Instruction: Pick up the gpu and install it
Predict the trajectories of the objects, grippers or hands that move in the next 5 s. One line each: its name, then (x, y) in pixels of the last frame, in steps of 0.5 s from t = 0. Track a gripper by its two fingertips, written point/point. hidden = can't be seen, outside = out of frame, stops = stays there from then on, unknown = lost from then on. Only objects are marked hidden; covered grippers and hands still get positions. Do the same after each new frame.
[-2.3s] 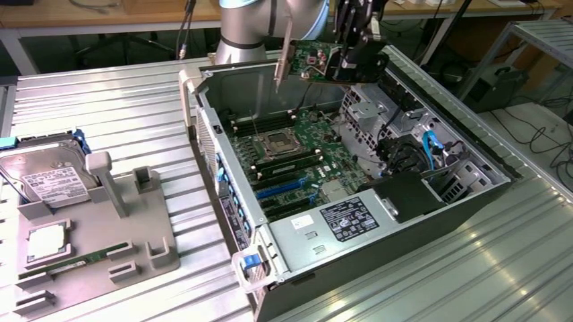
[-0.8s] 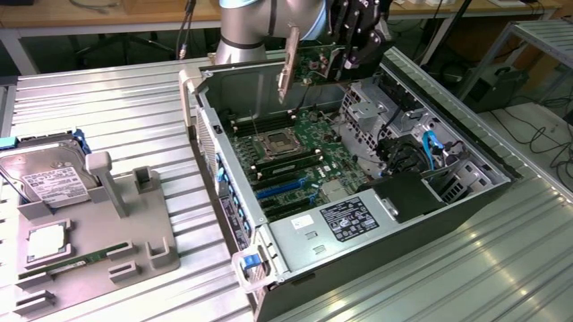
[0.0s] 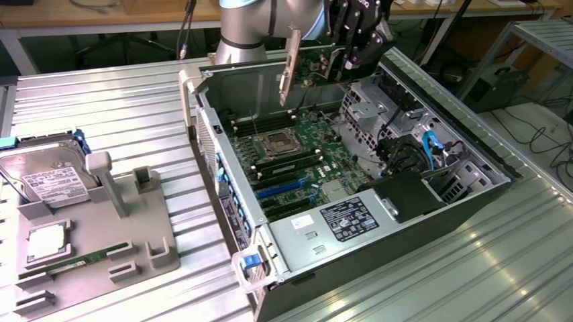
green graphics card: (330, 64) (329, 67) (328, 70) (327, 73) (325, 76) (323, 80) (321, 84) (318, 87) (314, 91) (311, 94) (309, 96)
gripper: (335, 71)/(342, 78) (334, 73)/(341, 80) (332, 79)/(338, 87) (331, 82)/(337, 89) (330, 84)/(336, 91) (330, 85)/(336, 92) (328, 88)/(333, 95) (323, 90)/(329, 97) (320, 93)/(325, 100) (317, 94)/(323, 102) (315, 97)/(321, 104)

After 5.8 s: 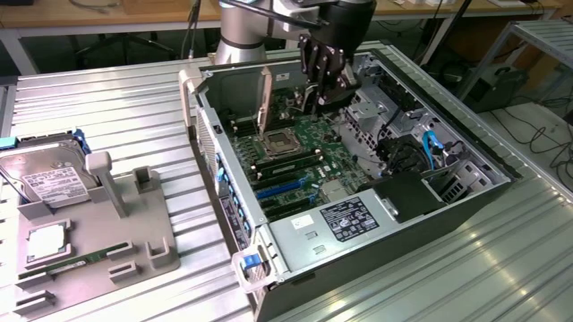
green graphics card: (305, 101) (305, 104) (304, 107) (304, 110) (304, 113) (304, 116) (303, 119) (303, 122) (301, 128) (298, 132) (297, 139)
gripper: (312, 103)/(318, 111) (312, 106)/(317, 114) (311, 111)/(316, 118) (311, 114)/(316, 121) (311, 117)/(316, 124) (311, 119)/(316, 126) (310, 121)/(315, 128) (310, 125)/(315, 132) (310, 129)/(315, 136) (305, 133)/(310, 140) (303, 138)/(308, 146)

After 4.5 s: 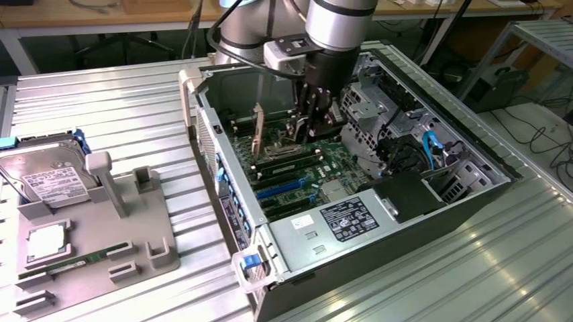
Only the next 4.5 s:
green graphics card: (298, 132) (297, 139) (295, 145) (293, 149) (291, 154) (290, 157) (290, 159) (289, 162) (287, 164) (285, 166)
gripper: (305, 133)/(310, 140) (303, 138)/(308, 146) (304, 144)/(309, 152) (300, 150)/(304, 157) (296, 155)/(301, 162) (296, 158)/(301, 166) (297, 161)/(301, 169) (296, 163)/(300, 171) (294, 166)/(299, 173) (292, 167)/(296, 175)

